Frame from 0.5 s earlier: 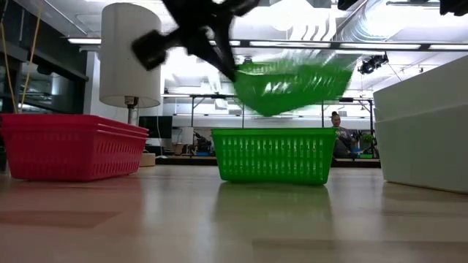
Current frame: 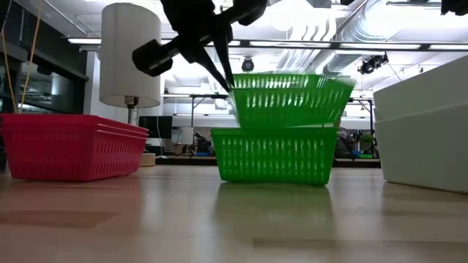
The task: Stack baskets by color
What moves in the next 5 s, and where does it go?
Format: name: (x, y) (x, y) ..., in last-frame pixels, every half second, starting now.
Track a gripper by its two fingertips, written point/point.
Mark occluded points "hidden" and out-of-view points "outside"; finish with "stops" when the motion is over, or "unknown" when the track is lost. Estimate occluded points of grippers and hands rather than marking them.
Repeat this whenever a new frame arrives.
green plastic basket: (290, 101) (287, 108) (284, 114) (281, 118) (280, 119) (280, 119) (280, 119) (279, 147) stops
robot's left gripper: (231, 88)/(231, 88) (220, 90)/(220, 90) (222, 88)/(220, 89) (232, 79)/(211, 89) (225, 42)/(212, 45) (253, 36)/(253, 36) (229, 75)/(229, 75) (224, 95)/(224, 95) outside (157, 22)/(157, 22) (127, 41)/(127, 41)
robot's right gripper: outside outside outside outside outside outside outside outside outside outside/(310, 3) outside/(310, 7)

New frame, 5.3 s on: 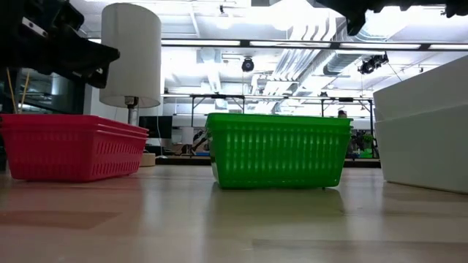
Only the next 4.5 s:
robot's left gripper: (119, 54)/(119, 54) (114, 67)/(114, 67) stops
robot's right gripper: outside outside/(334, 5) (362, 15)/(362, 15) (364, 37)/(364, 37) (366, 83)/(366, 83) (367, 89)/(367, 89) stops

